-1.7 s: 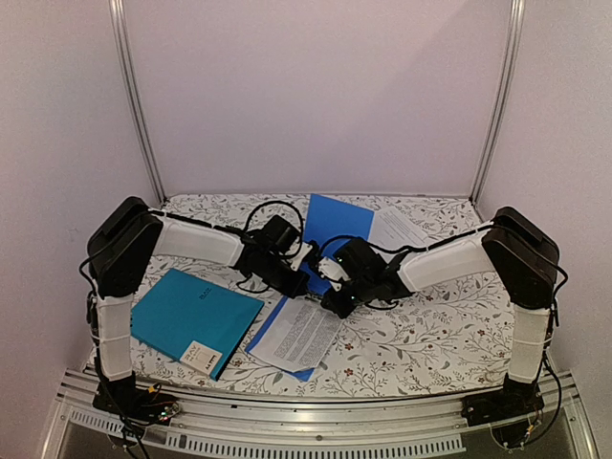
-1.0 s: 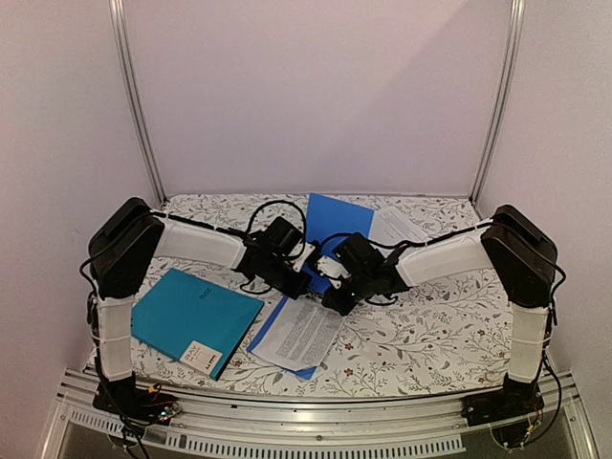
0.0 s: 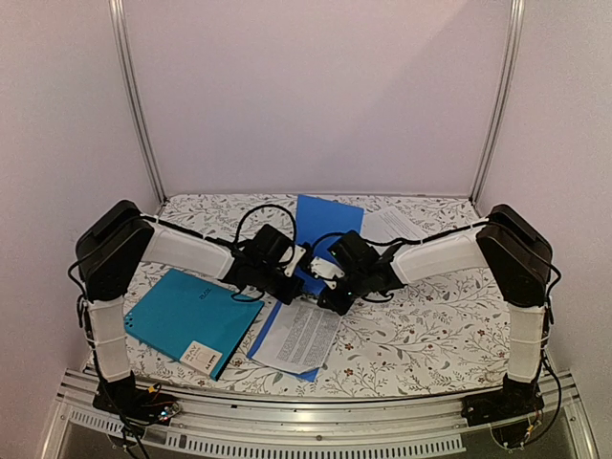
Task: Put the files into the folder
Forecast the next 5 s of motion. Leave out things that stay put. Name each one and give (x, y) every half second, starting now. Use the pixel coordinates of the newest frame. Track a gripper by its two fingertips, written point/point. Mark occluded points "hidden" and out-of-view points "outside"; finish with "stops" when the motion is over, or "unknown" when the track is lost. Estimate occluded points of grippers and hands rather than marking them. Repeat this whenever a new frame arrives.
robot's left gripper: (299, 291)/(299, 291) (300, 286)/(300, 286) (300, 294)/(300, 294) (298, 299)/(298, 299) (301, 298)/(301, 298) (303, 299)/(303, 299) (304, 298)/(304, 298) (300, 305)/(300, 305) (299, 306)/(299, 306) (299, 305)/(299, 305) (303, 302)/(303, 302)

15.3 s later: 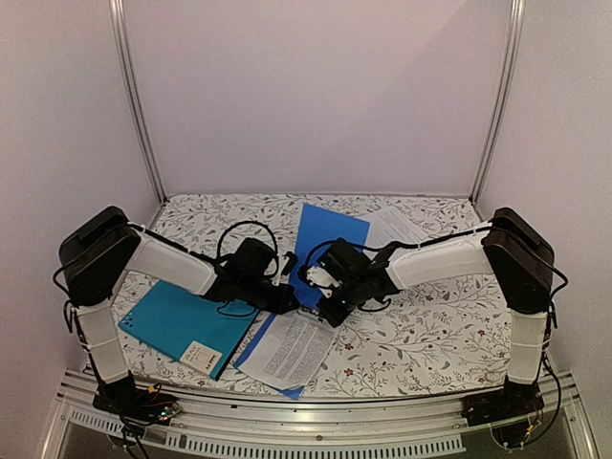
blue clip folder: (305, 299) (310, 295) (314, 292) (320, 290) (323, 289) (320, 290) (320, 290) (314, 295) stops
printed paper sheet: (288, 349) (288, 344) (289, 340) (291, 336) (293, 333) (293, 335) (293, 335) (292, 342) stops
robot's left gripper: (300, 308)/(300, 308) (304, 305)/(304, 305) (310, 300)/(310, 300) (316, 298)/(316, 298) (316, 300)/(316, 300) (314, 304)/(314, 304) (314, 304)/(314, 304) (311, 302)/(311, 303) (309, 304)/(310, 305) (309, 303)/(311, 305) (309, 307)/(313, 309)

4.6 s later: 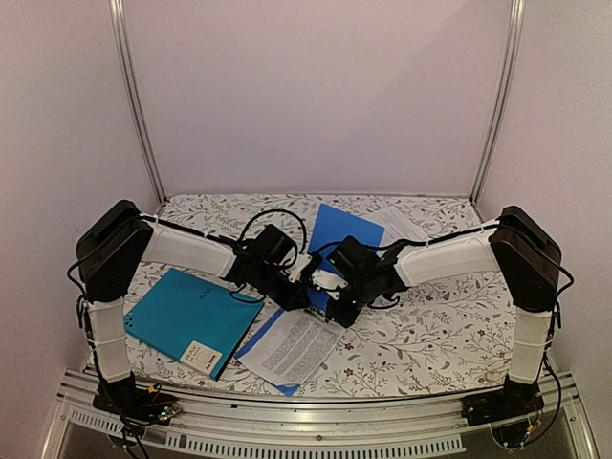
robot's left gripper: (309, 305)/(311, 306) (309, 306)/(315, 308) (310, 292)/(317, 295) (311, 298)/(318, 302) (314, 297)/(320, 300) (316, 296)/(319, 297) (311, 296)/(312, 296) (308, 294)/(308, 294) (303, 281)/(306, 278) (301, 288)/(307, 285) (309, 289)/(311, 288)

